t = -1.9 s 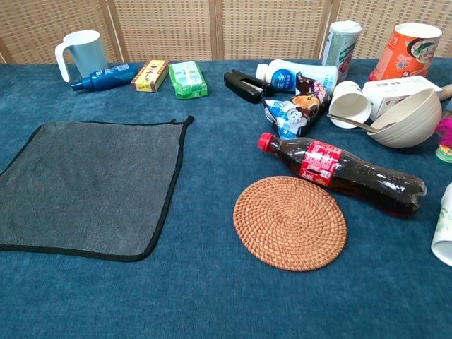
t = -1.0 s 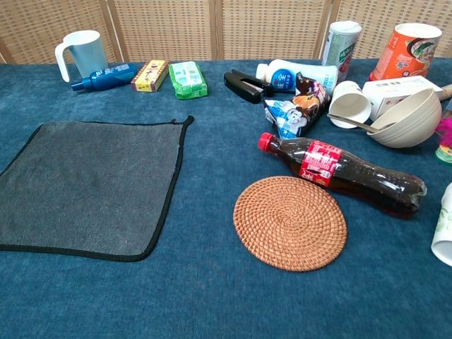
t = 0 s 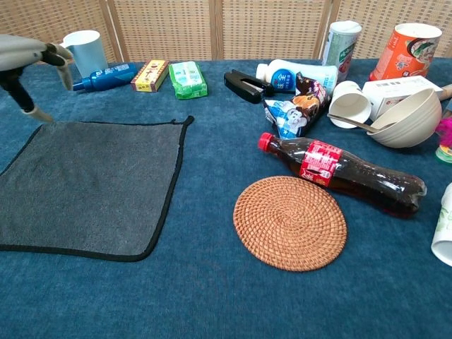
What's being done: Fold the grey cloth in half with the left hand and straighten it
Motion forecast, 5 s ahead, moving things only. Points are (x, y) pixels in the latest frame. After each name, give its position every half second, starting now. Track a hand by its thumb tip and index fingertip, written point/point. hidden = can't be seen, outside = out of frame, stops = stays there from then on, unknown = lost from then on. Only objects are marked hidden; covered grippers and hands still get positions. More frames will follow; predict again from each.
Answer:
grey and blue cloth: (85, 187) (85, 187) (85, 187) (85, 187) (85, 187) (85, 187) (85, 186) (84, 186) (83, 186) (81, 189) (80, 196)
left robot hand: (52, 120)/(71, 90) (87, 126)/(102, 100) (107, 134)/(119, 111) (111, 139)/(118, 119) (109, 139)/(113, 125) (110, 135)/(110, 126) (108, 130)/(106, 123) (97, 132)/(95, 125) (88, 138)/(86, 131) (78, 150)/(77, 143) (65, 168)/(65, 161)

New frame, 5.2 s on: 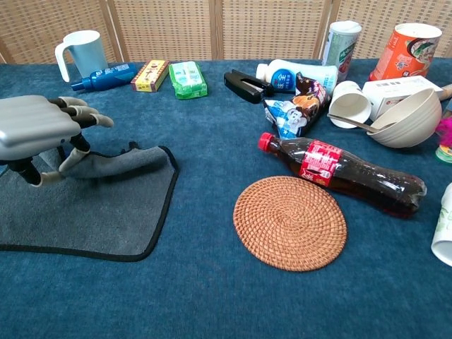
grey and blue cloth: (80, 200) (79, 207) (78, 211) stops
left robot hand: (61, 177)/(61, 170) (57, 203)/(56, 196) (40, 215)/(39, 208) (44, 223)/(43, 217) (45, 231)/(44, 225) (42, 241)/(41, 234) (39, 245)/(48, 232) (30, 246)/(85, 208) (15, 248)/(93, 197) (3, 241)/(90, 175) (4, 245)/(86, 178)

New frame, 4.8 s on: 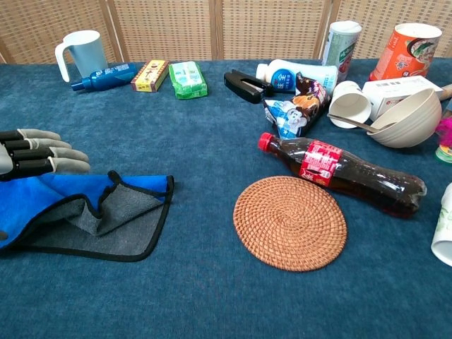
left robot hand: (7, 236)/(90, 169) (0, 260)/(81, 191) (10, 257)/(83, 185) (16, 249)/(77, 189) (18, 241)/(57, 203) (22, 222)/(52, 196) (23, 203)/(58, 173) (10, 194)/(48, 161) (2, 212)/(34, 178) (0, 243)/(22, 211) (0, 262)/(18, 232)

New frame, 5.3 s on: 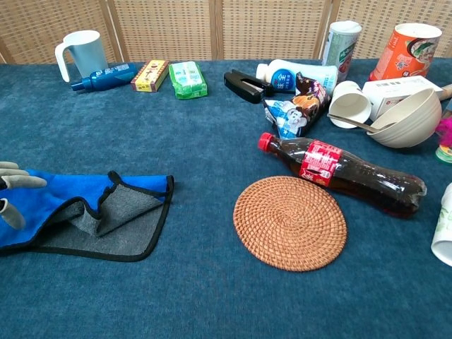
left robot hand: (0, 259)/(22, 227) (0, 255)/(31, 228) (0, 249)/(8, 237) (0, 239)/(1, 232) (0, 230)/(0, 222) (0, 212)/(0, 196) (0, 234)/(12, 202) (0, 251)/(12, 220) (0, 249)/(8, 232) (0, 245)/(0, 238) (0, 235)/(0, 228)

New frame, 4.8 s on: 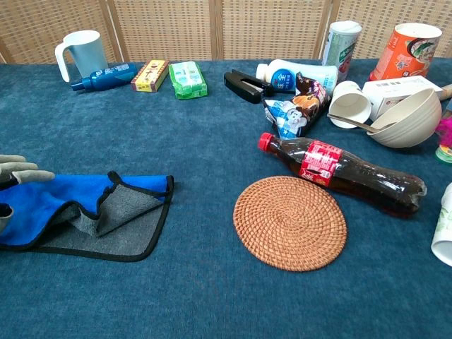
left robot hand: (0, 242)/(0, 235) (0, 225)/(0, 217) (0, 230)/(0, 212) (0, 236)/(29, 167) (0, 215)/(24, 150) (0, 180)/(30, 117) (47, 183)/(89, 145) (88, 189)/(126, 159) (98, 191)/(125, 172) (107, 187)/(127, 175) (110, 182)/(118, 178)

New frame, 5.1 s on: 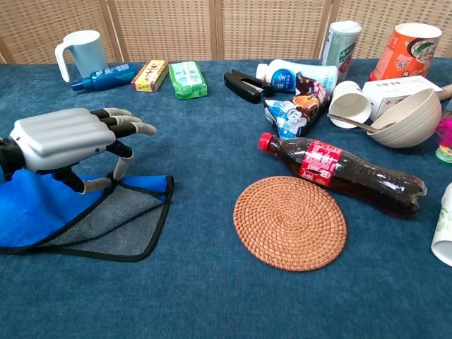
left robot hand: (111, 182)/(117, 179) (111, 181)/(125, 175) (111, 183)/(134, 171) (110, 185)/(131, 172) (112, 186)/(123, 177) (110, 184)/(117, 176) (109, 180)/(114, 173) (112, 177)/(126, 171) (115, 175)/(127, 171) (119, 172)/(127, 173) (123, 175)/(132, 176)

